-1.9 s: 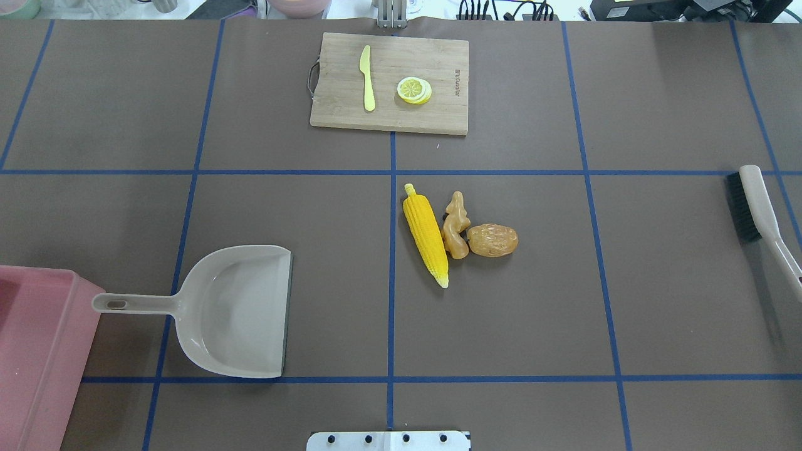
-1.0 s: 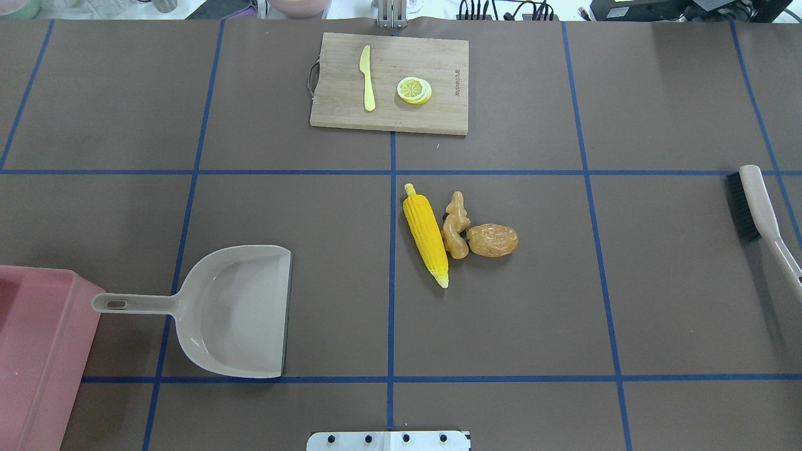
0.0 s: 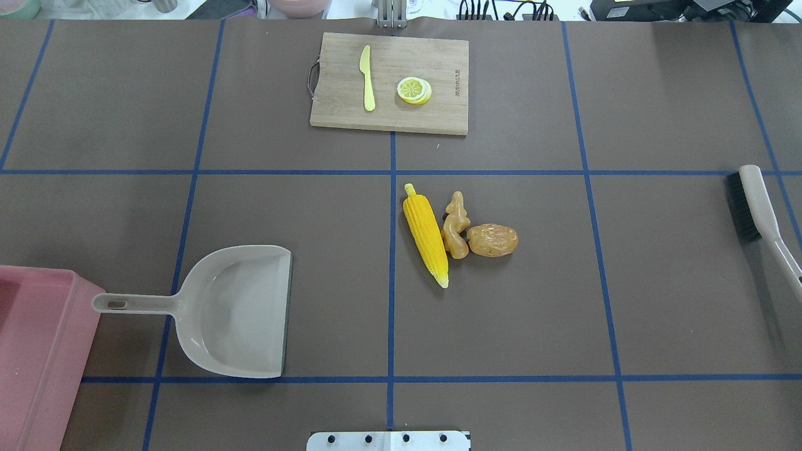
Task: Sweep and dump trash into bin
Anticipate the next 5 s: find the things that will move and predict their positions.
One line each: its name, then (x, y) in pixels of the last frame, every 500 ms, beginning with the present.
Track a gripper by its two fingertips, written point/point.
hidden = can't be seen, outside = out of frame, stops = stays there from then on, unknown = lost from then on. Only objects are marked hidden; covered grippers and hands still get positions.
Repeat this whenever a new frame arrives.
white hand brush with black bristles: (766, 225) (766, 225) (766, 225) (766, 225) (764, 225) (766, 217) (769, 204) (769, 189) (777, 179) (784, 170) (782, 164)
robot's left gripper: outside outside outside outside outside outside outside/(15, 158) (50, 162)/(83, 202) (110, 209)/(131, 261) (118, 243)/(129, 298) (135, 257)/(138, 310)
robot's right gripper: outside outside (795, 261)/outside (767, 268)/outside (762, 266)/(792, 264) (765, 262)/(778, 261) (769, 247)/(782, 246) (768, 233)/(780, 232) (780, 229)/(792, 229) (782, 220)/(794, 220) (777, 213)/(789, 213)

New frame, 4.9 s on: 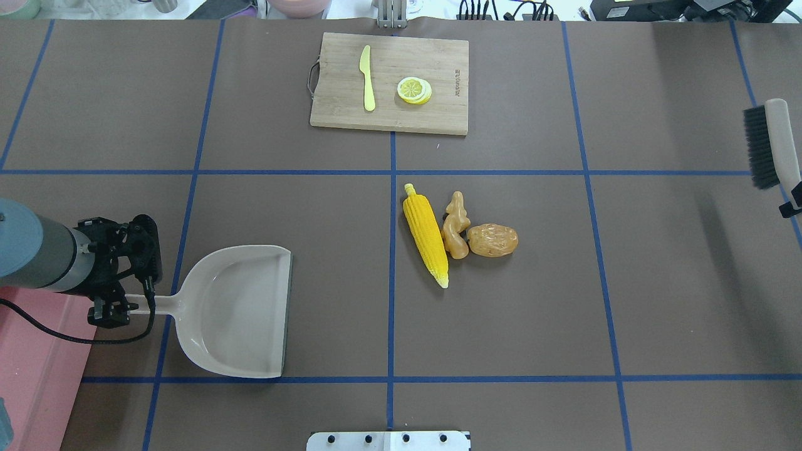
beige dustpan: (218, 309) (218, 309) (218, 309) (218, 309) (217, 311) (217, 314) (219, 318) (255, 274) (290, 242) (318, 227) (328, 236)
white hand brush with black bristles: (782, 165) (781, 161) (772, 154) (761, 148) (683, 191) (626, 209) (571, 226) (539, 228) (519, 238) (503, 246) (478, 245)
yellow corn cob: (426, 236) (426, 236) (426, 236) (426, 236) (426, 236) (426, 236) (426, 236) (423, 236) (415, 236) (405, 236) (397, 239)
tan ginger root: (456, 225) (456, 225) (456, 225) (456, 225) (456, 225) (456, 225) (456, 226) (453, 226) (446, 227) (437, 228) (429, 226)
brown potato: (493, 239) (493, 239) (493, 239) (493, 239) (493, 239) (493, 239) (492, 239) (485, 241) (473, 245) (459, 252) (445, 263)
robot's left gripper: (131, 255)/(136, 308) (144, 270)/(144, 322) (153, 289)/(149, 341) (154, 294)/(150, 344) (159, 296)/(155, 341) (158, 321)/(155, 338) (162, 318)/(160, 335) (191, 287)/(191, 305) (231, 236)/(231, 252) (257, 224)/(258, 239) (269, 234)/(269, 250)
robot's right gripper: (778, 214)/(790, 214) (780, 210)/(791, 210) (781, 196)/(793, 195) (756, 194)/(766, 197) (686, 231)/(696, 234) (600, 271)/(611, 270) (570, 268)/(580, 267) (538, 265)/(548, 265) (522, 279)/(532, 278) (507, 286)/(517, 285) (482, 284)/(492, 283)

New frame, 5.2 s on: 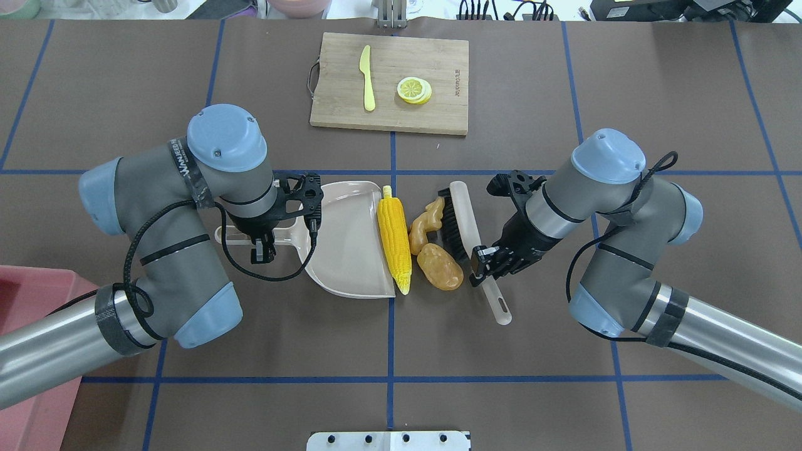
beige dustpan: (332, 239) (333, 242) (333, 243) (332, 243) (332, 243) (332, 243) (332, 243) (333, 243) (335, 242) (348, 232) (327, 206)
white hand brush with black bristles: (470, 244) (448, 242) (418, 245) (386, 251) (376, 248) (367, 246) (357, 244) (393, 206) (467, 141) (574, 99) (645, 122)
yellow corn cob: (395, 239) (394, 240) (362, 241) (346, 242) (346, 242) (347, 243) (347, 243) (352, 241) (356, 240) (374, 228) (354, 200)
tan ginger root: (426, 225) (418, 224) (389, 226) (365, 231) (352, 230) (340, 230) (328, 229) (331, 229) (333, 227) (347, 217) (325, 191)
brown potato: (440, 267) (428, 275) (403, 279) (370, 279) (368, 281) (367, 283) (366, 284) (364, 285) (367, 282) (385, 270) (369, 244)
robot's left gripper: (271, 238)/(271, 253) (274, 243)/(274, 258) (275, 243)/(274, 258) (273, 244)/(272, 259) (272, 244)/(271, 259) (271, 244)/(270, 259) (272, 245)/(272, 260) (274, 245)/(273, 260) (279, 243)/(279, 258) (295, 237)/(296, 252) (306, 231)/(308, 246)
robot's right gripper: (472, 283)/(483, 283) (443, 281)/(454, 280) (415, 283)/(427, 283) (378, 289)/(391, 289) (357, 293)/(371, 294) (340, 291)/(354, 292) (343, 285)/(358, 286) (371, 252)/(387, 255) (467, 172)/(481, 177) (564, 134)/(577, 139) (641, 166)/(654, 168)

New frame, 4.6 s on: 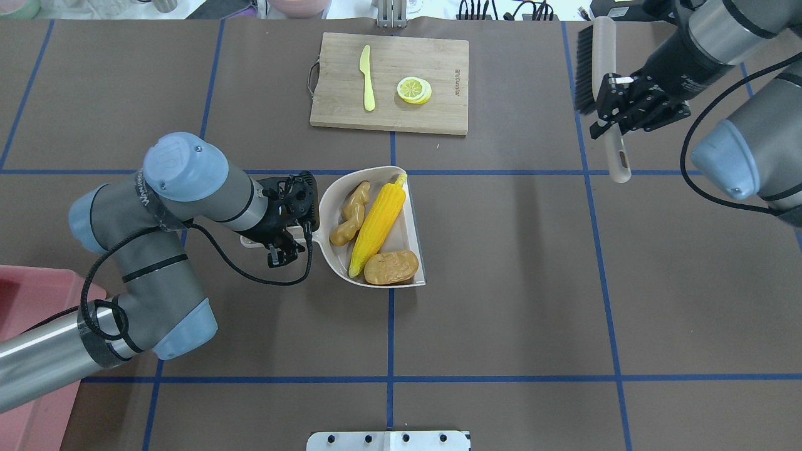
beige dustpan: (352, 229) (318, 198) (284, 167) (200, 176) (124, 202) (82, 207) (63, 206) (43, 219) (17, 239) (2, 265) (0, 282)
white hand brush with black bristles: (603, 90) (659, 133) (716, 177) (742, 203) (748, 208) (735, 211) (724, 214) (714, 213) (705, 211) stops
yellow corn cob: (378, 224) (346, 191) (314, 159) (235, 169) (161, 197) (124, 202) (108, 201) (85, 214) (53, 232) (16, 255) (6, 267)
tan ginger root: (351, 214) (316, 183) (282, 152) (199, 161) (124, 184) (86, 193) (70, 194) (47, 207) (17, 224) (0, 234) hidden
brown potato: (391, 267) (362, 236) (333, 206) (255, 222) (179, 254) (143, 260) (127, 261) (102, 277) (67, 300) (24, 328) (11, 340)
robot's left gripper: (299, 235)/(300, 250) (301, 226)/(303, 242) (236, 186)/(239, 204) (138, 195)/(142, 215) (46, 215)/(48, 237) outside outside outside outside outside outside
robot's right gripper: (585, 135)/(598, 139) (658, 178)/(671, 179) (721, 220)/(735, 218) (753, 247)/(767, 244) (756, 252)/(770, 251) (740, 251)/(754, 250) (724, 254)/(738, 253) (715, 252)/(728, 252) (706, 248)/(719, 248) (694, 245)/(730, 243) (688, 229)/(734, 226)

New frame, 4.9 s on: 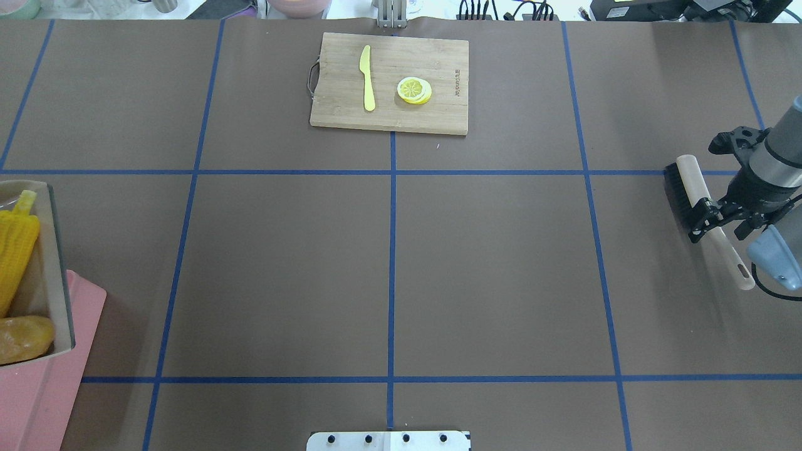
beige dustpan: (0, 277) (0, 304) (0, 331) hidden hidden hidden hidden hidden hidden hidden hidden
yellow corn cob: (6, 267) hidden hidden hidden hidden hidden hidden hidden hidden hidden (1, 387)
brown potato: (11, 340) hidden hidden hidden hidden hidden hidden hidden hidden hidden (17, 418)
robot's right gripper: (687, 235)/(732, 232) (733, 192)/(781, 190) outside outside outside outside outside outside outside outside outside

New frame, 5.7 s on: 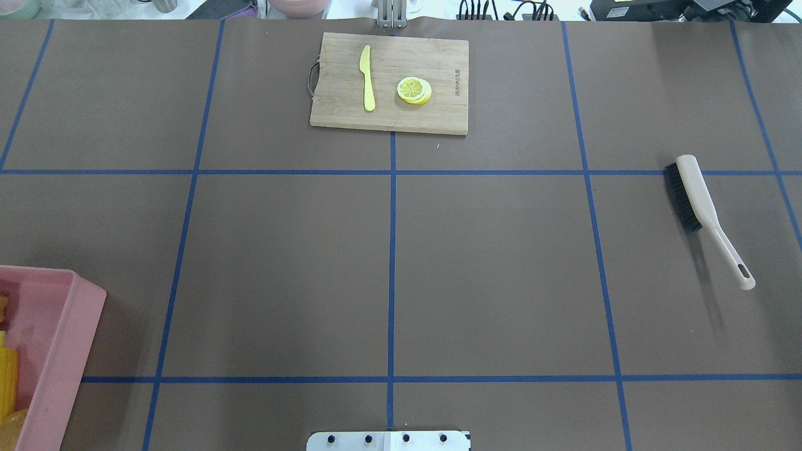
beige dustpan: hidden hidden hidden hidden hidden hidden (39, 153) (155, 186) (222, 206) (246, 214) (256, 217)
robot's left gripper: outside outside outside outside outside outside outside (101, 188)/(97, 205) (176, 208)/(173, 224) (195, 214)/(192, 229) (209, 214)/(206, 228)

